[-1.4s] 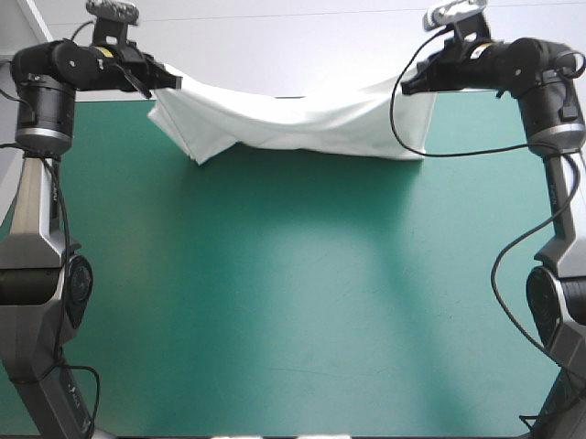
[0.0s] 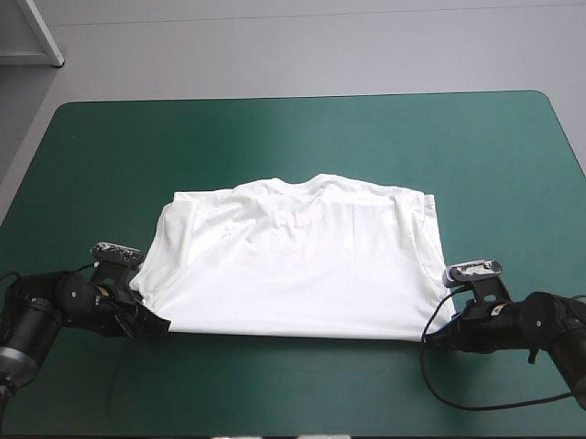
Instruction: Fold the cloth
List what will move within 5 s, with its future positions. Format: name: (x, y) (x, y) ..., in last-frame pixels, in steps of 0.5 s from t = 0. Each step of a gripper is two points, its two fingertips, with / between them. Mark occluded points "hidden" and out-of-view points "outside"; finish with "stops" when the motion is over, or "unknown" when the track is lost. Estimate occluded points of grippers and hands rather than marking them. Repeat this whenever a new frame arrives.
white T-shirt: (298, 263) (298, 268) (298, 272) (298, 276) (298, 276) (298, 276) (298, 276) (298, 276) (298, 276) (300, 279) (307, 284)
left gripper: (170, 324)/(167, 328) (166, 303)/(162, 301) (162, 282)/(157, 274) (159, 261)/(152, 249) (168, 329)/(154, 318) (172, 343)/(154, 339) (175, 339)/(160, 345) (174, 340)/(168, 345) (174, 340)/(168, 346) (171, 343)/(166, 349) (164, 335)/(161, 341)
right gripper: (425, 339)/(429, 343) (430, 317)/(436, 312) (435, 295)/(442, 281) (440, 273)/(448, 251) (443, 323)/(452, 301) (443, 325)/(454, 303) (444, 330)/(456, 308) (439, 340)/(455, 325) (428, 342)/(446, 337) (430, 349)/(442, 355) (446, 349)/(450, 354)

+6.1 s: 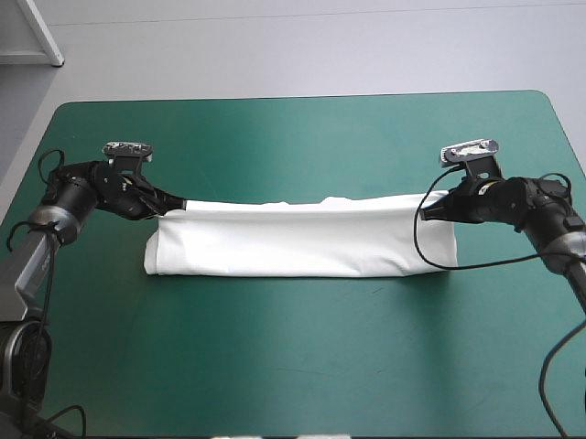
white T-shirt: (303, 239) (302, 240) (301, 240) (301, 241) (301, 241) (301, 241) (301, 241) (302, 237) (296, 230) (261, 232) (234, 236)
left gripper: (186, 203)/(182, 208) (206, 191)/(196, 197) (226, 179)/(209, 187) (288, 229)/(268, 229) (308, 252)/(290, 252) (310, 254)/(295, 256) (311, 254)/(295, 256) (311, 253)/(295, 255) (284, 228)/(266, 234) (196, 170)/(171, 192) (157, 175)/(129, 208)
right gripper: (420, 213)/(424, 217) (428, 198)/(440, 195) (435, 183)/(457, 172) (447, 197)/(470, 184) (445, 213)/(464, 214) (441, 221)/(453, 233) (431, 227)/(435, 241) (425, 214)/(427, 226) (392, 184)/(395, 189) (275, 194)/(279, 199) (177, 227)/(186, 232)

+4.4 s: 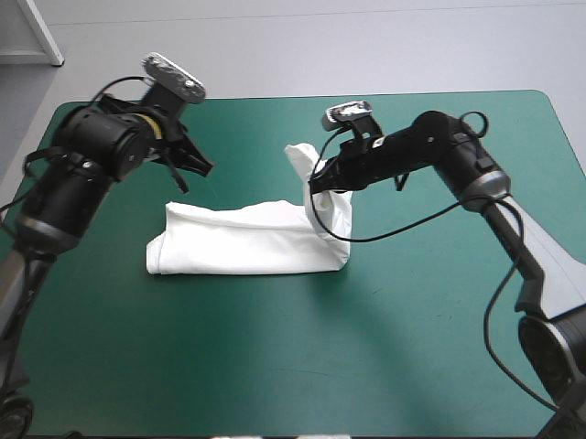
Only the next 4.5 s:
white T-shirt: (270, 230) (235, 235) (232, 239) (232, 239) (232, 239) (233, 239) (282, 232) (406, 215) (466, 210) (476, 214)
left gripper: (211, 168)/(188, 186) (154, 174)/(125, 208) (164, 179)/(138, 208) (165, 180)/(138, 208) (168, 178)/(140, 207) (172, 177)/(145, 205) (177, 178)/(150, 204) (176, 181)/(149, 206) (174, 180)/(147, 206) (172, 177)/(145, 205)
right gripper: (309, 185)/(312, 189) (183, 221)/(188, 225) (164, 243)/(182, 247) (238, 170)/(258, 179) (291, 203)/(294, 221) (286, 213)/(292, 230) (326, 213)/(340, 229) (438, 198)/(464, 217) (495, 177)/(517, 198) (505, 157)/(516, 177)

